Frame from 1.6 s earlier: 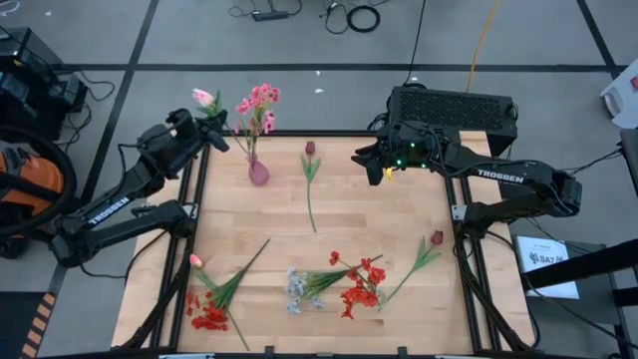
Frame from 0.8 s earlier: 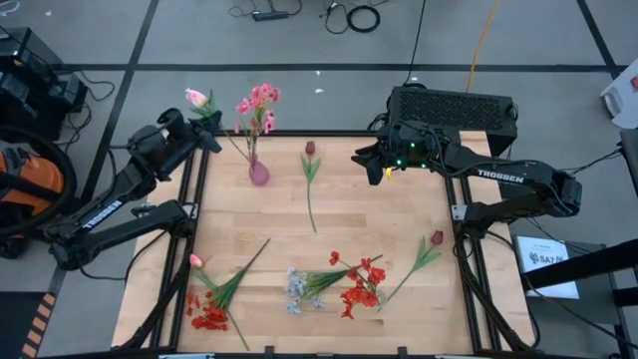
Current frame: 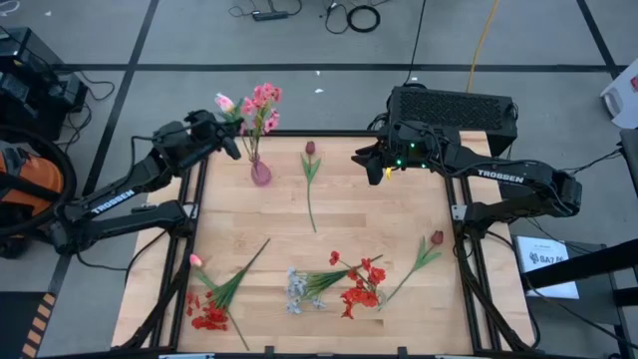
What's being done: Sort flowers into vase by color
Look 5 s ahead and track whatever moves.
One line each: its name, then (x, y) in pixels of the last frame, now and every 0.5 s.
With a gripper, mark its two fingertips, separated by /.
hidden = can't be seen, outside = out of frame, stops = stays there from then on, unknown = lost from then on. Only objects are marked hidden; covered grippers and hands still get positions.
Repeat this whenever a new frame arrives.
pink tulip: (235, 122) (240, 131) (244, 141) (246, 144) (249, 141) stops
robot's left gripper: (243, 119)/(243, 119) (252, 131)/(252, 131) (251, 140)/(252, 140) (252, 141)/(254, 142) (247, 137)/(255, 142) (229, 130)/(240, 137) (220, 142)/(230, 145) (244, 171)/(254, 174) (260, 204)/(271, 207) (260, 209)/(271, 212) (259, 216)/(268, 223)
robot's right gripper: (352, 157)/(355, 152) (352, 156)/(356, 151) (352, 155)/(356, 150) (352, 155)/(356, 151) (352, 156)/(356, 151) (353, 157)/(356, 152) (354, 159)/(358, 154) (366, 175)/(370, 170) (367, 176)/(370, 170) (380, 192)/(385, 188) (392, 223)/(397, 222)

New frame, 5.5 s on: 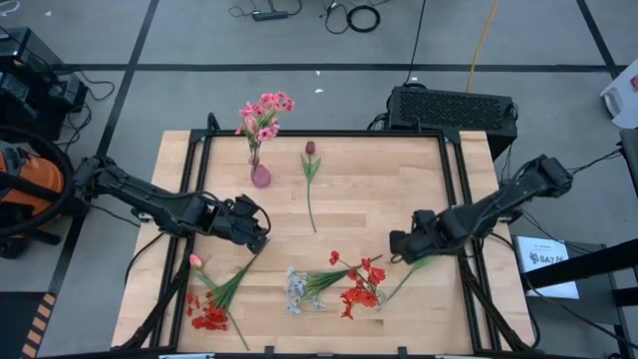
dark red tulip: (417, 264) (417, 264) (414, 264) (412, 263) (407, 252) (401, 238) (398, 245) (389, 265) (375, 280) (371, 286) (368, 277)
red flower bunch: (360, 285) (360, 285) (360, 285) (360, 285) (360, 285) (360, 285) (360, 285) (360, 286) (356, 287) (357, 295) (356, 298)
robot's right gripper: (410, 249)/(416, 249) (417, 268)/(425, 269) (411, 267)/(417, 269) (412, 266)/(418, 266) (412, 260)/(412, 260) (405, 246)/(405, 246) (401, 245)/(401, 245) (388, 261)/(388, 261) (374, 282)/(374, 280) (371, 290)/(372, 289) (375, 292)/(379, 285)

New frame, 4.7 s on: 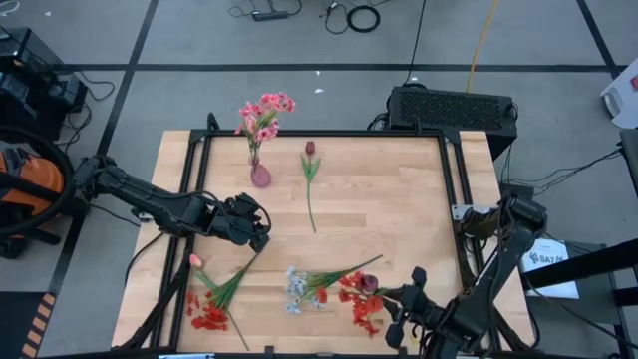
dark red tulip: (370, 288) (366, 268) (371, 265) stops
red flower bunch: (221, 296) (221, 296) (221, 296) (221, 296) (221, 296) (222, 295) (233, 285) (259, 265) (282, 240) (301, 211) (315, 191)
pink tulip: (214, 292) (214, 292) (214, 292) (214, 292) (214, 292) (215, 292) (223, 286) (232, 281) stops
robot's left gripper: (262, 218)/(271, 227) (262, 219)/(271, 228) (262, 219)/(270, 228) (259, 234)/(266, 243) (235, 265)/(242, 274) (232, 277)/(239, 285) (249, 272)/(250, 273) (257, 245)/(257, 246) (298, 209)/(299, 209) (315, 181)/(315, 181) (330, 172)/(330, 172)
robot's right gripper: (373, 292)/(375, 289) (376, 294)/(381, 283) (398, 273)/(402, 260) (422, 222)/(425, 217) (415, 208)/(418, 203) (413, 195)/(415, 190) (416, 175)/(418, 170) (416, 173)/(417, 167) (419, 162)/(420, 156) (386, 167)/(385, 161) (352, 161)/(350, 157)

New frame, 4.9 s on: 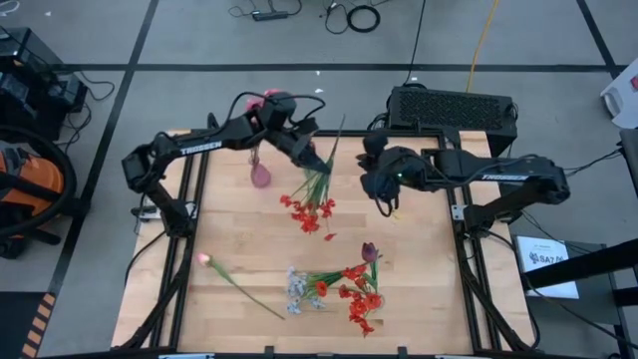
red flower bunch: (315, 190) (315, 191) (315, 192) (318, 194) (324, 194) (347, 183) (383, 173) (404, 190) (425, 207) (412, 233) (391, 261)
robot's left gripper: (328, 172)/(328, 171) (329, 172)/(329, 172) (330, 175)/(330, 174) (332, 173)/(332, 172) (330, 162)/(330, 161) (322, 128)/(320, 129) (298, 101)/(296, 107) (290, 164)/(290, 170) (269, 185)/(269, 190) (261, 191)/(261, 196) (261, 196)/(260, 201)
robot's right gripper: (359, 162)/(358, 157) (342, 161)/(339, 153) (332, 162)/(329, 156) (333, 161)/(333, 161) (337, 164)/(337, 164) (364, 163)/(364, 162) (412, 158)/(412, 157) (409, 191)/(409, 191) (407, 237)/(407, 237) (387, 272)/(387, 272) (375, 284)/(375, 284)

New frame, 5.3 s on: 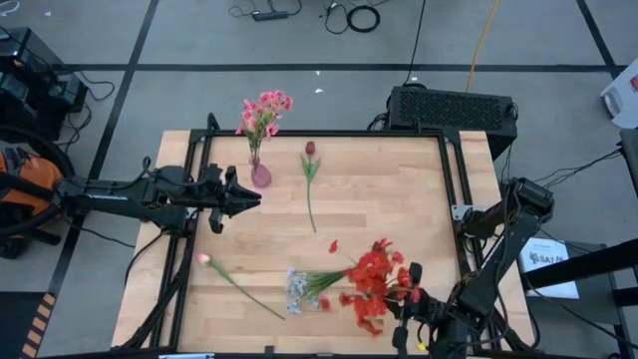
dark red tulip: (374, 268) (365, 264) (362, 264) (375, 260) (384, 255) (393, 252) (401, 251) (404, 252) (409, 252) (403, 249) (399, 248)
red flower bunch: (360, 301) (353, 303) (354, 313) (362, 313) (368, 308) (374, 303) (379, 299) (384, 300) (387, 297) stops
red flower bunch: (379, 278) (371, 285) (369, 286) (377, 284) (384, 281) (391, 284) (397, 288) (398, 286) (400, 277) (402, 273) (404, 280)
robot's left gripper: (261, 196)/(260, 201) (261, 196)/(260, 201) (261, 196)/(260, 201) (265, 197)/(264, 203) (271, 201)/(271, 206) stops
robot's right gripper: (371, 292)/(371, 292) (365, 297)/(365, 296) (366, 296)/(366, 294) (370, 301)/(372, 293) (377, 296)/(380, 285) (376, 298)/(381, 284) (382, 296)/(387, 278) (387, 296)/(392, 279) (400, 295)/(405, 279) (401, 287)/(405, 273) (414, 280)/(417, 271)

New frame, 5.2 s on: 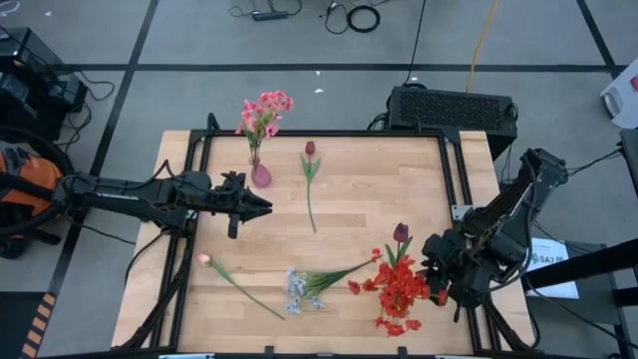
robot's left gripper: (272, 205)/(272, 210) (272, 205)/(272, 210) (273, 204)/(272, 209) (275, 191)/(276, 195) (275, 189)/(278, 191) (267, 221)/(272, 221) (233, 274)/(239, 273) (226, 276)/(232, 275) (226, 282)/(232, 281) (229, 280)/(235, 279) (234, 274)/(235, 274)
robot's right gripper: (419, 273)/(422, 265) (422, 243)/(423, 241) (403, 239)/(403, 239) (391, 214)/(391, 214) (385, 198)/(385, 197) stops

